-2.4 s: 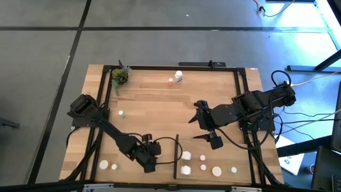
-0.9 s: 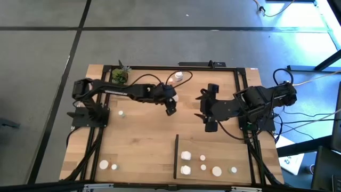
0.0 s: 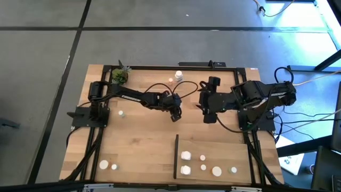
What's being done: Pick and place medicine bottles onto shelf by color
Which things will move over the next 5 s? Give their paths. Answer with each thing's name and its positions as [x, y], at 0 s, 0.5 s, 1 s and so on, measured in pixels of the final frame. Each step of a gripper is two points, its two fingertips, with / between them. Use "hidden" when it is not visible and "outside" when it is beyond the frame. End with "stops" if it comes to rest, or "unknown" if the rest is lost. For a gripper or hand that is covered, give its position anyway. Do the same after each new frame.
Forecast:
robot's left gripper: [176, 104]/[179, 109] [176, 104]/[179, 109] [176, 104]/[179, 109] [176, 104]/[179, 109] [175, 103]/[179, 109] [175, 100]/[179, 107] [171, 101]/[176, 110] [163, 108]/[166, 119] [158, 110]/[161, 121] [155, 106]/[158, 117] [146, 99]/[150, 110]
robot's right gripper: [196, 106]/[198, 92] [196, 114]/[196, 101] [196, 113]/[195, 100] [196, 113]/[195, 100] [196, 113]/[195, 100] [196, 113]/[195, 100] [194, 113]/[193, 100] [193, 113]/[192, 100] [191, 115]/[191, 101] [184, 113]/[185, 99] [182, 112]/[182, 100]

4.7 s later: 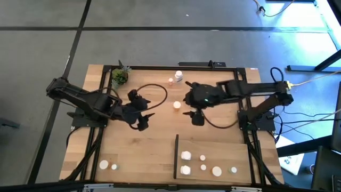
robot's left gripper: [151, 103]/[155, 113] [144, 97]/[149, 108] stops
robot's right gripper: [183, 113]/[184, 101] [181, 110]/[182, 100] [179, 109]/[179, 98] [179, 108]/[179, 98] [178, 108]/[178, 98] [178, 109]/[177, 99] [177, 110]/[177, 97] [177, 112]/[177, 99] [177, 113]/[175, 101] [176, 113]/[175, 101] [176, 111]/[176, 104]

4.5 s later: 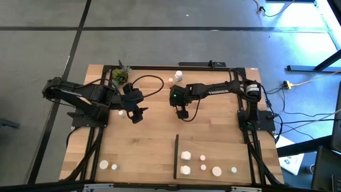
orange bottle with white cap: [177, 106] [177, 106] [177, 106] hidden hidden hidden [211, 143] [214, 148] [216, 154] [218, 158] [218, 159]
robot's left gripper: [144, 98]/[148, 108] [144, 98]/[148, 108] [144, 98]/[148, 108] [144, 98]/[148, 108] [144, 98]/[148, 108] [144, 98]/[148, 108] [145, 98]/[148, 108] [154, 104]/[154, 117] [155, 105]/[155, 117] stops
robot's right gripper: [176, 113]/[175, 101] [176, 111]/[176, 104] [175, 111]/[176, 105] [174, 111]/[175, 105] [182, 114]/[184, 108] [200, 130]/[202, 123] [215, 154]/[216, 145] [220, 157]/[222, 149] [215, 159]/[217, 151] [214, 160]/[215, 153] [214, 162]/[216, 154]

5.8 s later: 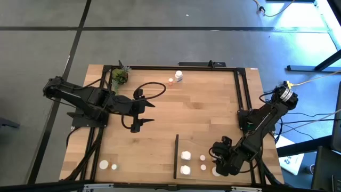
robot's left gripper: [155, 107]/[154, 120] [155, 107]/[154, 120] [155, 107]/[154, 120] [155, 107]/[154, 120] [155, 107]/[154, 120] [155, 107]/[154, 120] [155, 107]/[154, 120] [155, 107]/[154, 120] [153, 103]/[154, 115] [145, 88]/[149, 98] [129, 93]/[137, 98]
robot's right gripper: [213, 162]/[215, 153] [213, 161]/[215, 153] [213, 161]/[214, 153] [213, 162]/[214, 153] [214, 164]/[215, 155] [214, 164]/[215, 154] [215, 165]/[216, 155] [214, 149]/[217, 139] [208, 136]/[210, 125] [203, 115]/[205, 104] [198, 108]/[198, 97]

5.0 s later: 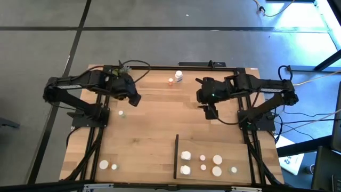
robot's left gripper: [129, 93]/[137, 98] [132, 94]/[140, 100] [144, 83]/[152, 87] [159, 61]/[165, 66] [169, 61]/[170, 69] [175, 67]/[175, 74] [177, 70]/[177, 77] [176, 70]/[178, 76] [179, 71]/[181, 78] stops
robot's right gripper: [198, 108]/[198, 97] [201, 105]/[199, 95] [199, 100]/[198, 90] [198, 91]/[198, 81] [193, 79]/[196, 71] [194, 76]/[198, 69] [193, 74]/[198, 67] stops

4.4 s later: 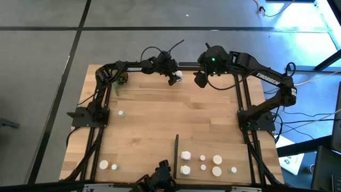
white medicine bottle: [178, 76] [178, 76] [179, 77] [179, 78] [180, 86] [183, 100] [186, 118] stops
robot's left gripper: [179, 72]/[181, 78] [179, 73]/[180, 78] [179, 74]/[180, 78] [179, 75]/[181, 79] [180, 77]/[181, 82] [185, 97]/[185, 102] [188, 116]/[187, 123] stops
robot's right gripper: [194, 74]/[199, 66] [193, 74]/[199, 66] [193, 73]/[199, 66] [193, 74]/[199, 66] [194, 79]/[197, 70] [204, 85]/[204, 75] [212, 99]/[210, 89] [215, 104]/[212, 94] stops

